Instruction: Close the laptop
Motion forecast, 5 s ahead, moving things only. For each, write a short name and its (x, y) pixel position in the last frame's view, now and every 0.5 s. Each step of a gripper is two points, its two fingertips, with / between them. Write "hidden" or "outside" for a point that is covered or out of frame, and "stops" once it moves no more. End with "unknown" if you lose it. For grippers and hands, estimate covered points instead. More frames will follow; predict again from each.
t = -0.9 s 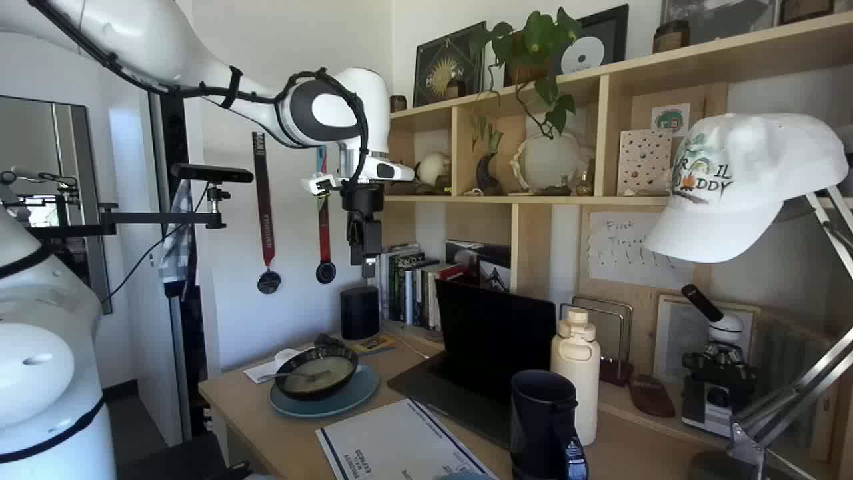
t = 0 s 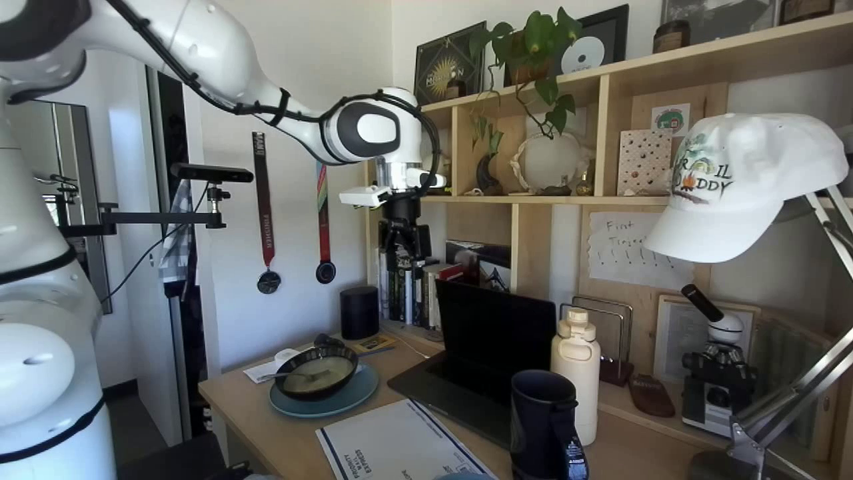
gripper: (417, 278)/(393, 270) (466, 273)/(436, 271) (482, 268)/(452, 267) (491, 273)/(462, 274) (494, 281)/(465, 281) (494, 285)/(465, 285) (495, 285)/(466, 285) (499, 276)/(470, 276) (500, 278)/(471, 277) (500, 293)/(471, 290) (500, 297)/(472, 294)

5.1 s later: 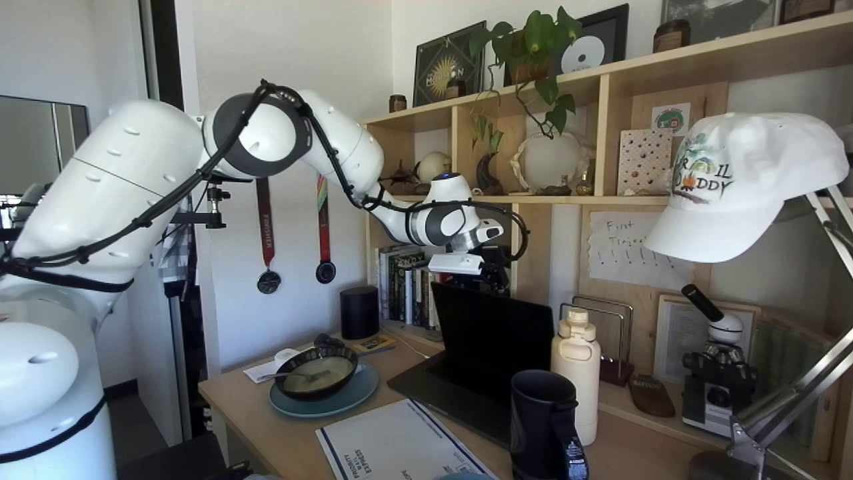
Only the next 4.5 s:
black laptop: (476, 364) (472, 371) (468, 379) (466, 385) (467, 389) stops
gripper: (500, 298)/(472, 295) (491, 316)/(462, 312) (467, 350)/(439, 341) (447, 376)/(420, 364) (439, 387)/(412, 374) (437, 392)/(410, 379) (430, 410)/(403, 395) (430, 409)/(402, 395) (428, 348)/(400, 338) (422, 283)/(394, 280)

